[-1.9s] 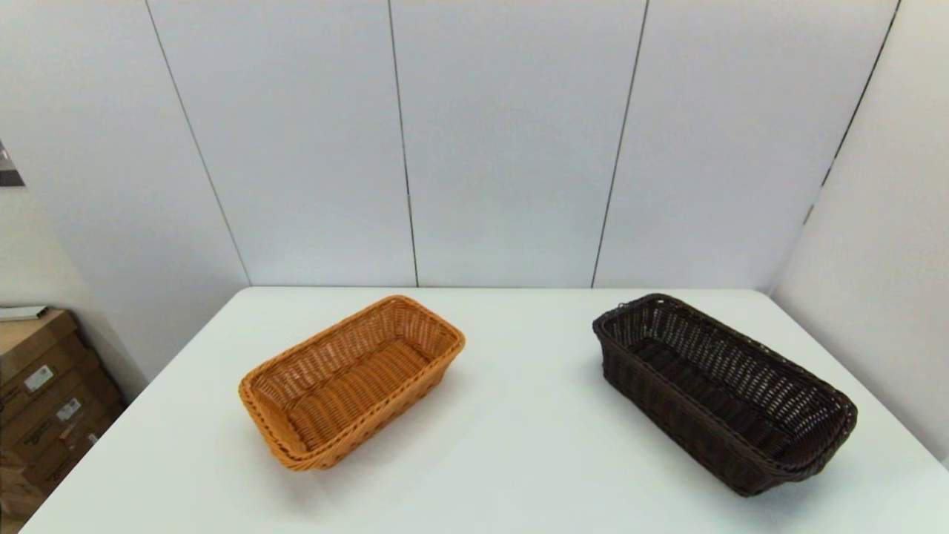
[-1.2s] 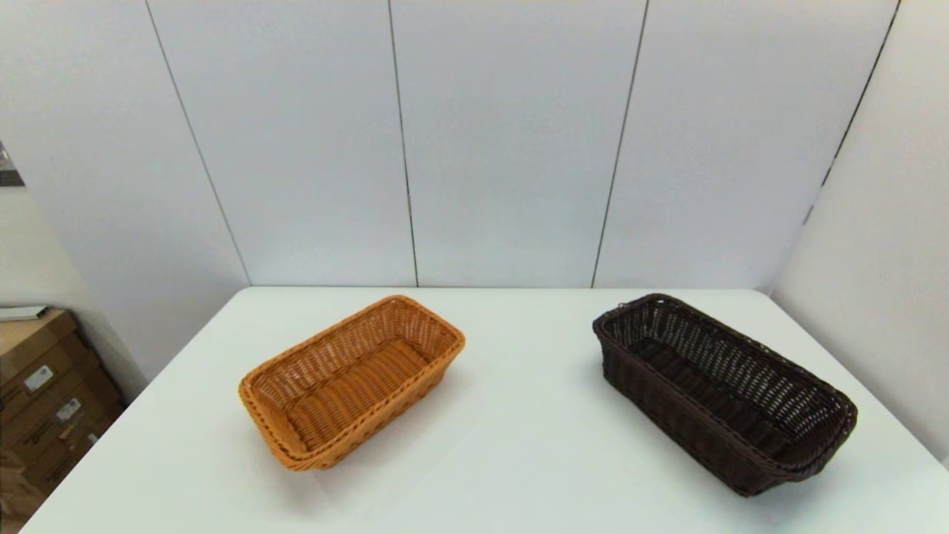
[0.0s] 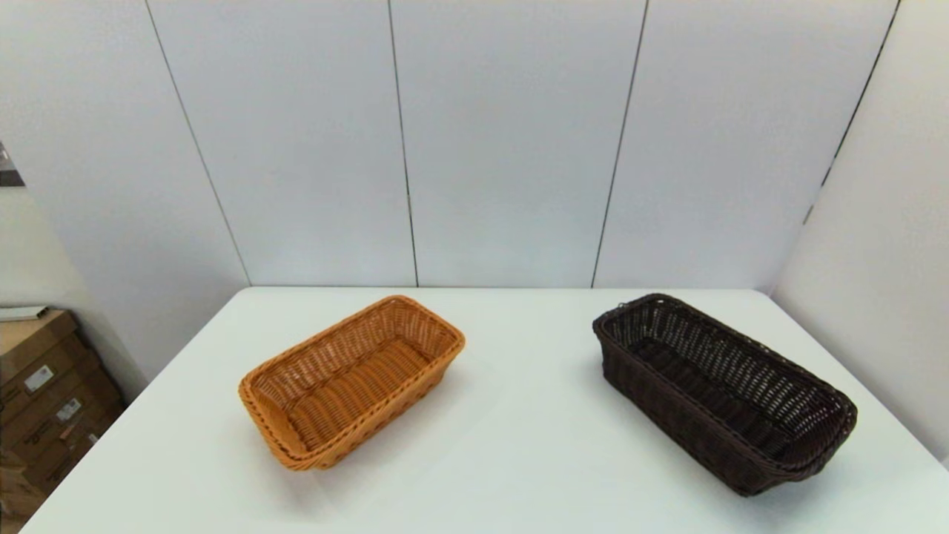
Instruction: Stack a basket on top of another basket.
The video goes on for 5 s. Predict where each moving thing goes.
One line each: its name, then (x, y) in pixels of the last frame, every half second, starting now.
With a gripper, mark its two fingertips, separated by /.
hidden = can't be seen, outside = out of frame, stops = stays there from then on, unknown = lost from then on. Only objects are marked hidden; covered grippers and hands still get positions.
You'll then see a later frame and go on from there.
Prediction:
orange wicker basket: (353, 383) (353, 383) (353, 383) (353, 383) (353, 383) (353, 383) (353, 383) (353, 383) (355, 370) (358, 356) (361, 338)
left gripper: outside (9, 157)/(44, 110) (147, 291)/(233, 248) (174, 362)/(261, 313) (201, 434)/(288, 379) (219, 445)/(301, 392) (236, 447)/(312, 397) (252, 449)/(323, 402) (262, 428)/(312, 393) (271, 404)/(301, 384) (279, 378)/(291, 369)

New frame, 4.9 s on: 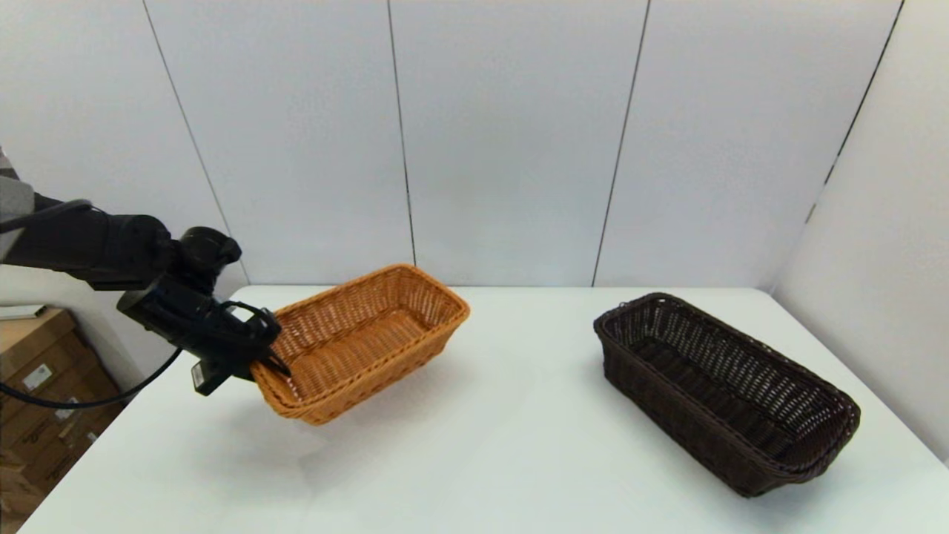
orange wicker basket: (360, 344) (365, 301) (395, 312) (444, 367) (473, 378) (485, 387) (485, 393) (485, 396) stops
left gripper: (279, 384)/(291, 375) (281, 337)/(292, 328) (311, 331)/(321, 323) (363, 360)/(374, 354) (388, 377)/(398, 371) (397, 389)/(408, 383) (398, 394)/(409, 389) (399, 397)/(409, 393) (400, 398)/(411, 393) (387, 400)/(418, 392) outside

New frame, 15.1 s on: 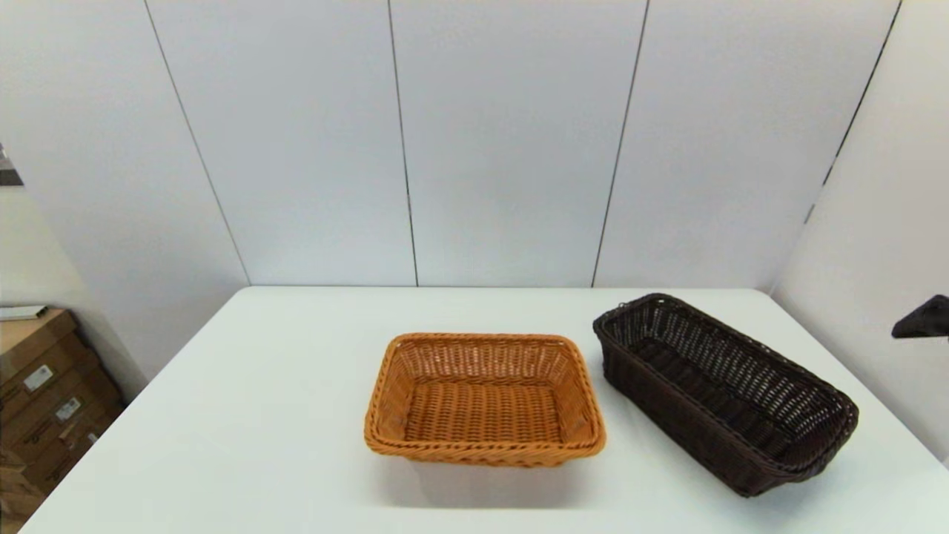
dark brown wicker basket: (722, 393) (722, 393) (722, 393) (722, 393) (720, 394) (719, 395) (722, 391) (756, 354) (809, 290) (751, 273) (624, 285)
right gripper: (893, 334)/(948, 430) (855, 355)/(917, 453) (817, 377)/(884, 476) (787, 399)/(854, 492) (785, 419)/(830, 481) (783, 440)/(806, 469) (787, 447)/(797, 458) (831, 407)/(842, 417) (901, 346)/(911, 356) (860, 312)/(872, 322) (730, 306)/(740, 314)

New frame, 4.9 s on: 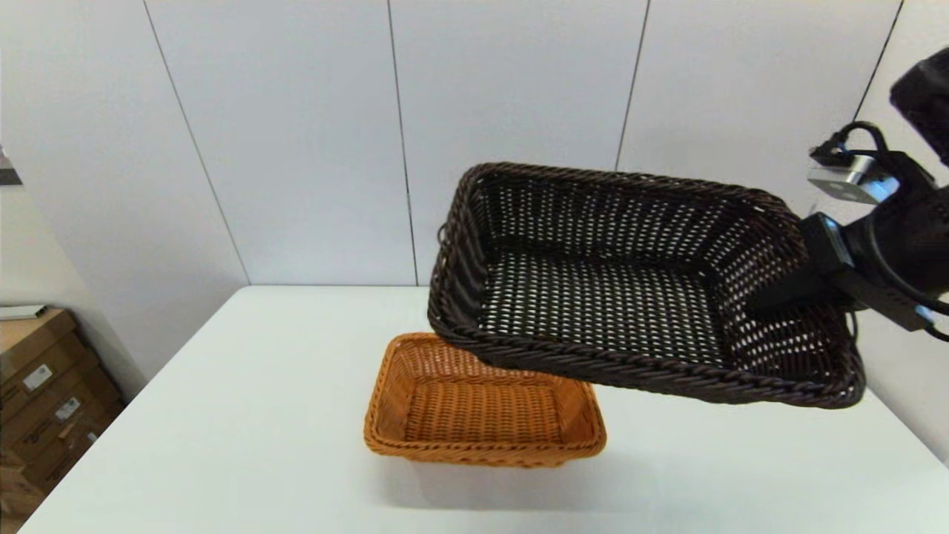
dark brown wicker basket: (639, 286) (524, 274) (496, 308) (479, 339) (477, 344) (477, 355) (477, 369) (477, 375) (480, 377) (495, 379) (501, 380)
right gripper: (746, 309)/(756, 317) (625, 288)/(635, 294) (590, 312)/(599, 318) (566, 335)/(574, 341) (564, 339)/(572, 345) (564, 350)/(573, 356) (564, 364)/(573, 370) (563, 370)/(571, 376) (559, 369)/(580, 378) (561, 355)/(602, 374) (556, 328)/(611, 352)

